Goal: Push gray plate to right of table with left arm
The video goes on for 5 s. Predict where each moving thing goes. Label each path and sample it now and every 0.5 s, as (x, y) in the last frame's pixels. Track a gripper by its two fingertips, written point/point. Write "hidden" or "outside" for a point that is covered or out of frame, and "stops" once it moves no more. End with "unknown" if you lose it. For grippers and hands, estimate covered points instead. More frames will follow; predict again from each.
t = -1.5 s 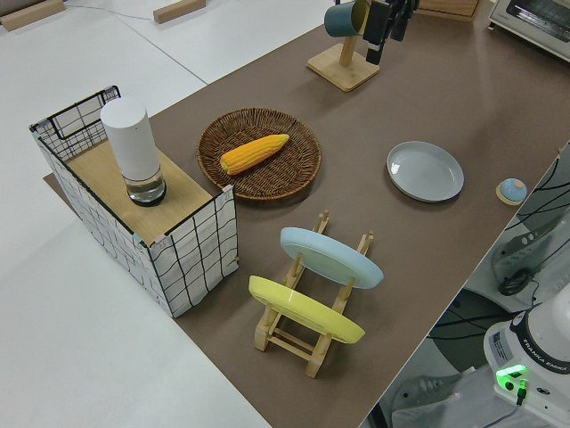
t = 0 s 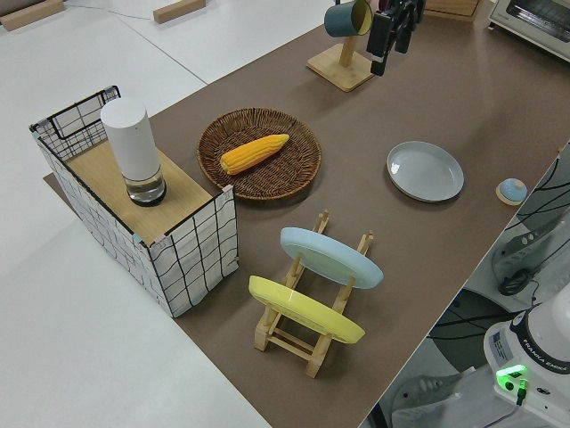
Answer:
gray plate: (425, 171) (425, 171) (425, 171) (425, 171) (425, 171) (425, 171) (427, 169) (440, 155) (452, 138) (463, 121) (474, 103)
black robot gripper: (377, 74)/(401, 52) (382, 117)/(403, 93) (387, 160)/(406, 134) (398, 175)/(414, 149) (409, 190)/(423, 164) (419, 204)/(430, 178) (419, 196)/(422, 191) (438, 182)/(440, 177) (451, 165)/(454, 159) (463, 146)/(466, 140) (475, 126)/(478, 121)

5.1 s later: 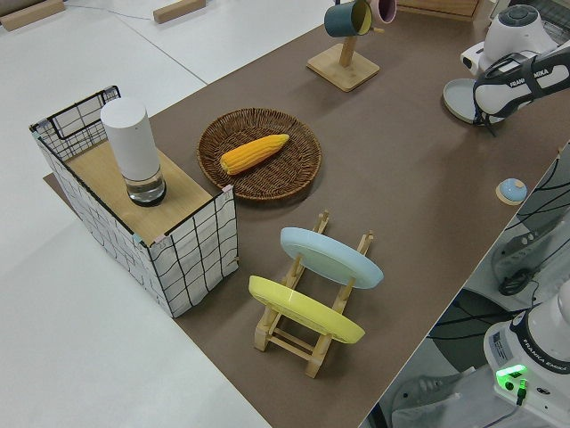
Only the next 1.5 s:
black robot gripper: (476, 124)/(479, 119) (473, 115)/(477, 101) (469, 106)/(475, 83) (425, 109)/(440, 85)

